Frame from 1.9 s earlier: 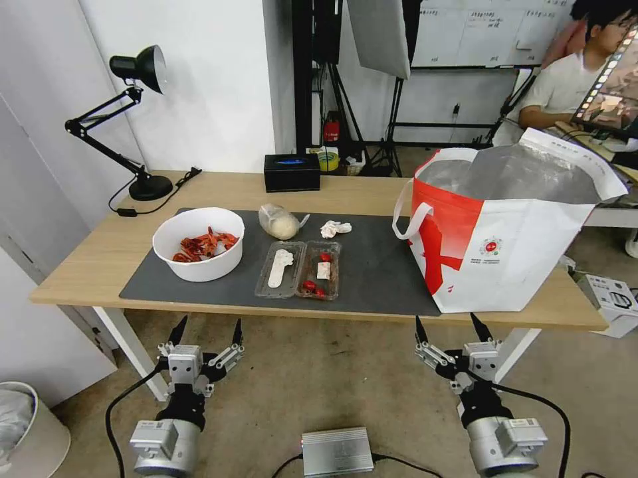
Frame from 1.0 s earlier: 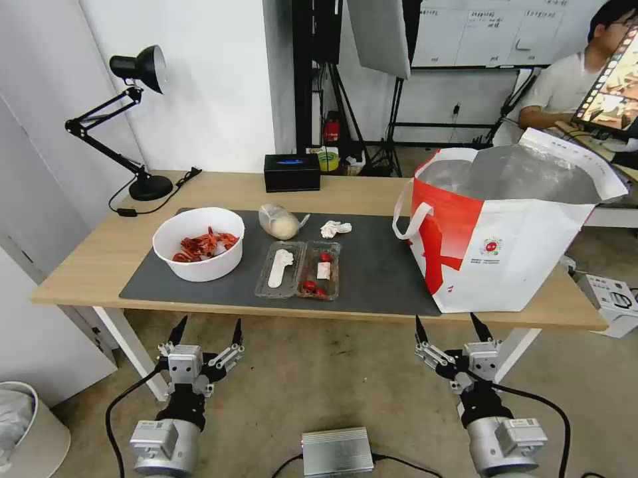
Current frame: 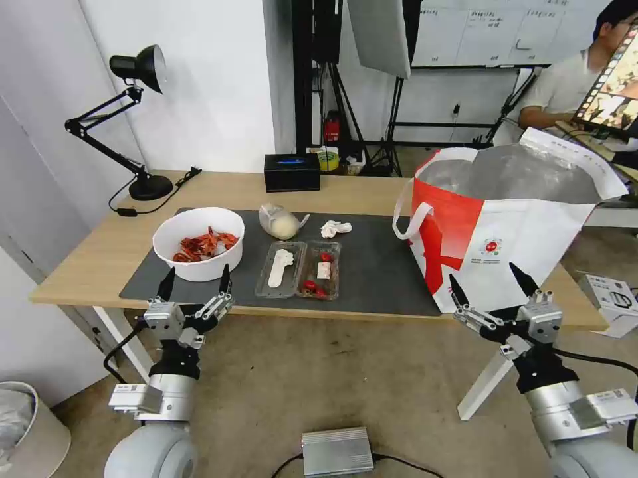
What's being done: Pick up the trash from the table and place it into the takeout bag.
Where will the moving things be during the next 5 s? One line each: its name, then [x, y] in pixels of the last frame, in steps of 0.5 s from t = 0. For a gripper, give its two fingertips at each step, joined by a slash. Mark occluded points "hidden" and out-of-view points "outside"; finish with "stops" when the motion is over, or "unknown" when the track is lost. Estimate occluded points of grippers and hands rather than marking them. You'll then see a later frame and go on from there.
robot's left gripper: [174, 270]/[228, 267] [173, 271]/[227, 267] [191, 282]/[235, 271] [238, 304]/[260, 275] [261, 316]/[280, 283] [271, 317]/[290, 284] [275, 309]/[294, 277] [281, 307]/[300, 276] [291, 305]/[309, 273] [293, 303]/[310, 271] [289, 297]/[305, 266]
robot's right gripper: [511, 267]/[452, 278] [507, 271]/[448, 281] [507, 272]/[449, 282] [503, 275]/[445, 285] [496, 280]/[439, 290] [476, 301]/[426, 306] [469, 307]/[420, 311] [463, 307]/[414, 311] stops

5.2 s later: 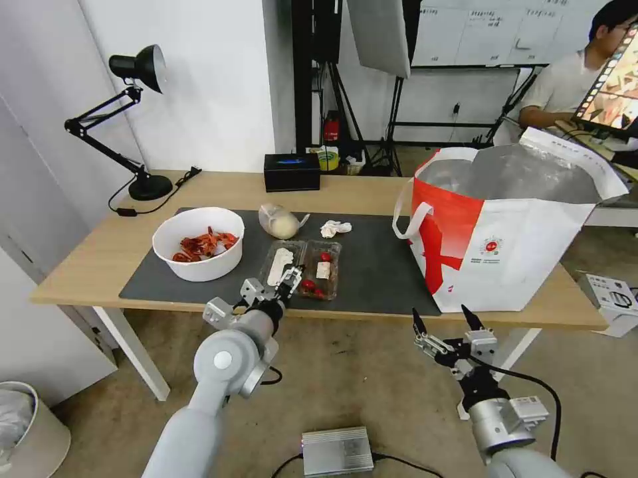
clear plastic clamshell box: [297, 270] [297, 270] [300, 268] [305, 266] [309, 264] [313, 264] [316, 266] stops
robot's left gripper: [287, 297]/[304, 265] [285, 298]/[301, 266] [282, 296]/[297, 264] [276, 282]/[290, 250] [280, 266]/[294, 234] [289, 269]/[303, 238] [312, 281]/[328, 251] [320, 281]/[337, 251] [315, 252]/[333, 247] [317, 270]/[318, 270] [321, 279]/[321, 279]
robot's right gripper: [463, 309]/[414, 312] [460, 309]/[412, 313] [458, 311]/[411, 314] [455, 311]/[407, 314] [454, 310]/[407, 314] [456, 310]/[408, 313] [459, 310]/[411, 313] [464, 310]/[415, 312] [472, 309]/[422, 312] stops

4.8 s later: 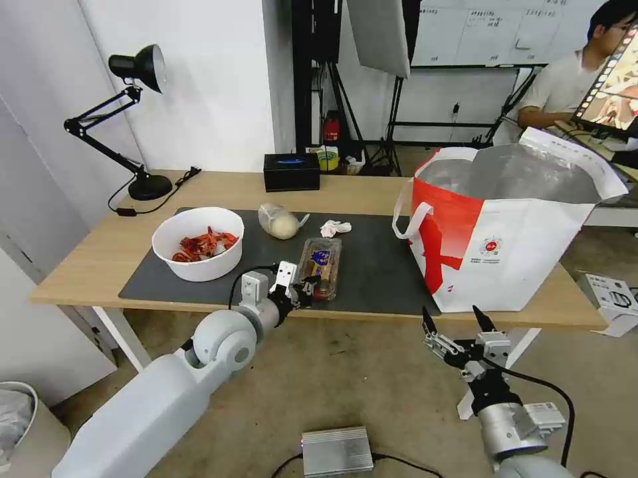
robot's right gripper: [474, 310]/[424, 311] [458, 305]/[418, 298] [430, 281]/[405, 265] [410, 268]/[388, 247] [384, 263]/[361, 242] [368, 264]/[343, 243] [355, 265]/[330, 245] [349, 259]/[321, 240] [342, 263]/[315, 244] [338, 264]/[311, 244] [335, 265]/[308, 245]

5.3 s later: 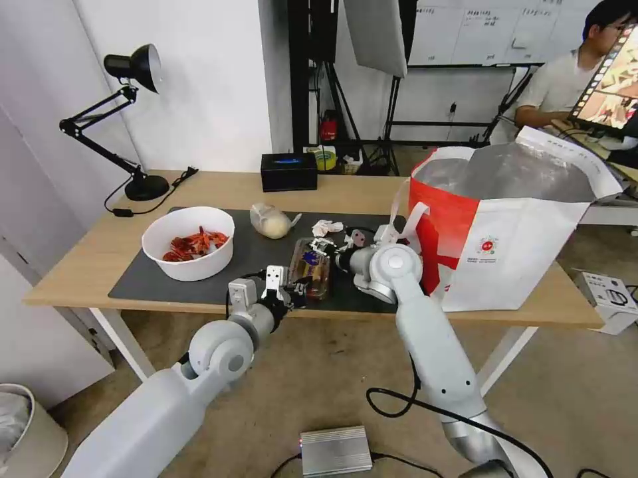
clear plastic clamshell box: [309, 268] [309, 268] [310, 268] [313, 264] [320, 256] [330, 237] [352, 202] [410, 152] [476, 133] [504, 146] [508, 159]
robot's left gripper: [311, 277]/[311, 277] [311, 277]/[312, 277] [311, 276]/[311, 276] [306, 271]/[306, 271] [280, 260]/[285, 260] [252, 255]/[280, 257] [236, 259]/[276, 259] [239, 261]/[280, 260] [244, 261]/[285, 261] [254, 265]/[293, 265] [255, 265]/[295, 265]
robot's right gripper: [329, 264]/[307, 249] [322, 261]/[314, 256] [322, 259]/[322, 259] [325, 248]/[325, 248] [331, 246]/[331, 246] [342, 220]/[342, 220] [362, 184]/[362, 184] [424, 126]/[424, 126] [506, 107]/[506, 107] [529, 132]/[528, 132] [528, 142]/[528, 142]

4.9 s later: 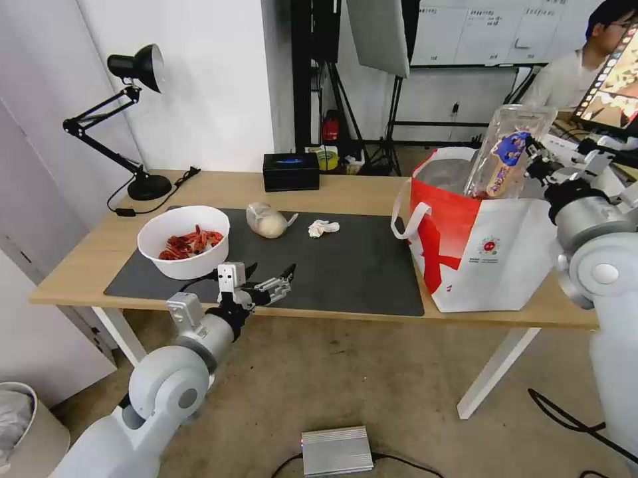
robot's left gripper: [255, 266]/[295, 266] [255, 264]/[295, 264] [255, 261]/[295, 262] [253, 258]/[293, 259] [248, 253]/[289, 253] [244, 252]/[285, 253] [241, 253]/[283, 256] [234, 256]/[277, 261] [227, 257]/[270, 262] [219, 261]/[262, 264] [205, 266]/[249, 268]
robot's right gripper: [530, 140]/[530, 140] [535, 148]/[520, 141] [555, 148]/[517, 131] [537, 124]/[499, 111] [453, 196]/[413, 202] [437, 253]/[394, 264] [436, 277]/[392, 287] [429, 285]/[385, 295] [420, 283]/[377, 295] [393, 262]/[354, 272] [371, 233]/[335, 239]

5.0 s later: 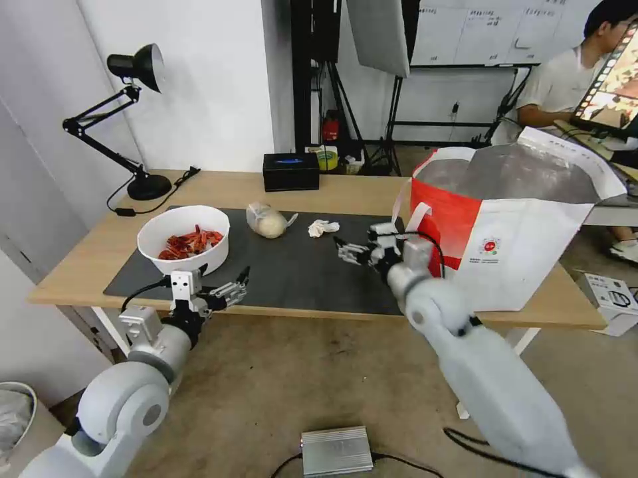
crumpled white tissue: [322, 228] [322, 228] [322, 228] [322, 228] [322, 228] [319, 226] [320, 219] [331, 198] [366, 142] [422, 146] [479, 150]
robot's left gripper: [205, 266]/[249, 268] [199, 269]/[243, 270] [195, 269]/[240, 270] [193, 270]/[238, 270] [194, 270]/[239, 271] [192, 270]/[238, 270] [192, 270]/[238, 270] [190, 270]/[236, 272] [186, 281]/[233, 283] [188, 286]/[236, 289] [195, 285]/[241, 288]
robot's right gripper: [371, 233]/[335, 239] [349, 209]/[315, 214] [332, 206]/[300, 212] [331, 215]/[299, 220] [333, 224]/[301, 229] [326, 229]/[308, 231] [320, 227]/[319, 227] [331, 208]/[330, 208] [366, 157]/[366, 157] [464, 139]/[464, 140] [497, 155]/[497, 155]

